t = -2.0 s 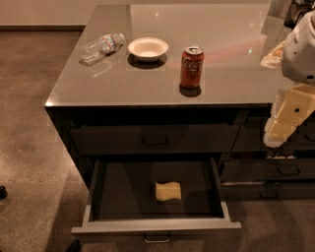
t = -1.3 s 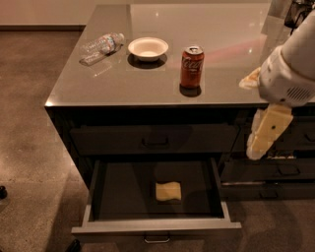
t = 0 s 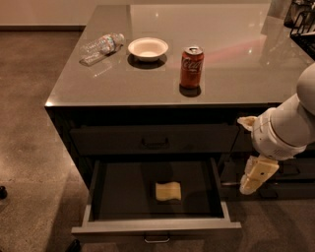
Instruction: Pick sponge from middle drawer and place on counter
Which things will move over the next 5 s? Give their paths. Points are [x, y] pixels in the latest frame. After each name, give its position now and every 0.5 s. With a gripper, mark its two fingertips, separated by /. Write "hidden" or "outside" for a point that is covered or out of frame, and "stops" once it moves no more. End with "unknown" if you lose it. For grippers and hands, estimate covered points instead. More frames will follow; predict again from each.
robot gripper with yellow fingers: [239, 121]/[245, 191] [220, 136]/[232, 199] [205, 162]/[216, 218] [201, 163]/[208, 218] [197, 161]/[197, 211] [193, 159]/[187, 205] [191, 163]/[183, 204] [184, 167]/[177, 206] [178, 173]/[173, 206] [174, 178]/[169, 204] [172, 180]/[169, 200]

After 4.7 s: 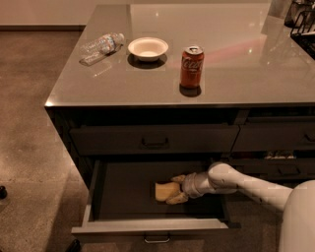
yellow sponge: [168, 191] [167, 191] [170, 189] [174, 186] [178, 183] [178, 174] [178, 165] [183, 146] [193, 131] [202, 116] [214, 105]
robot gripper with yellow fingers: [172, 180]/[168, 202] [171, 180]/[169, 198] [173, 178]/[172, 196] [176, 174]/[176, 194] [180, 171]/[181, 192] [180, 160]/[181, 183] [180, 150]/[181, 175] [185, 131]/[186, 154] [195, 116]/[195, 139] [204, 102]/[204, 123] [216, 92]/[214, 112]

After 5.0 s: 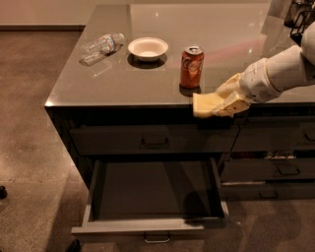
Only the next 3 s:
yellow sponge: [214, 105] [216, 98] [222, 82] [229, 82] [236, 81] [240, 81] [239, 80]
robot gripper with yellow fingers: [216, 92]/[214, 112] [218, 85]/[216, 105] [227, 70]/[223, 89] [234, 72]/[229, 88] [241, 73]/[236, 87] [246, 73]/[239, 86] [246, 71]/[237, 87]

